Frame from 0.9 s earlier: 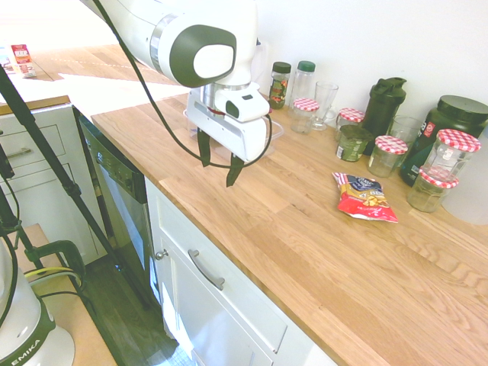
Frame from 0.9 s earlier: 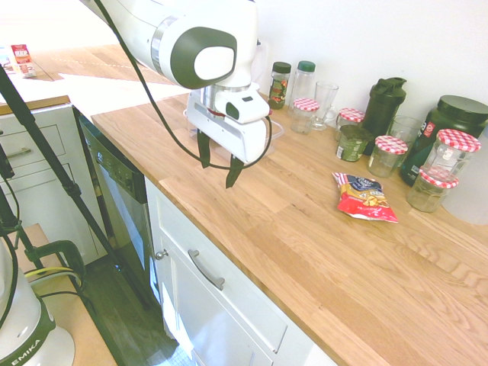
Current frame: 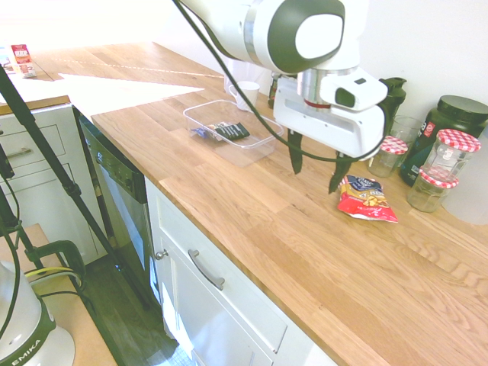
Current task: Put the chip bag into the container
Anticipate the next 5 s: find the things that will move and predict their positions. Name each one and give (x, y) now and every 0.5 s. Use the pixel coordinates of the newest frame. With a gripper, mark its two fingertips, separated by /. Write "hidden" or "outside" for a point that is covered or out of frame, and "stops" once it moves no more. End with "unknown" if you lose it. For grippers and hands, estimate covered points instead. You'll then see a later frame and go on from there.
red and blue chip bag: (364, 198) (364, 198) (364, 198) (365, 198) (367, 199) (370, 200) (357, 183) (335, 151) (305, 105) (247, 98) (235, 110)
gripper: (336, 191)/(304, 173) (367, 206)/(331, 196) (362, 198)/(328, 193) (368, 201)/(334, 198) (363, 203)/(340, 201) (354, 208)/(346, 207) (354, 200)/(354, 200) (344, 146)/(344, 146) (314, 95)/(314, 95) (244, 83)/(244, 83) (237, 102)/(237, 102)

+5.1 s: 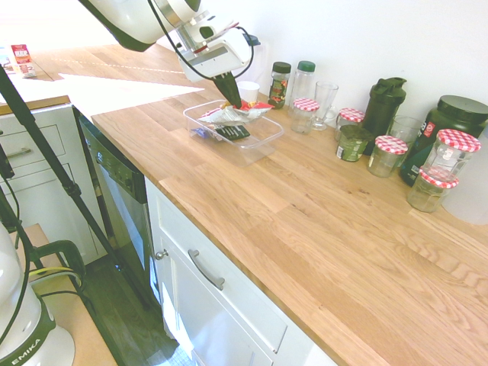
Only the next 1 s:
red and blue chip bag: (236, 112) (243, 128) (243, 132)
gripper: (239, 104)/(239, 104) (250, 124)/(250, 124) (252, 132)/(252, 132)

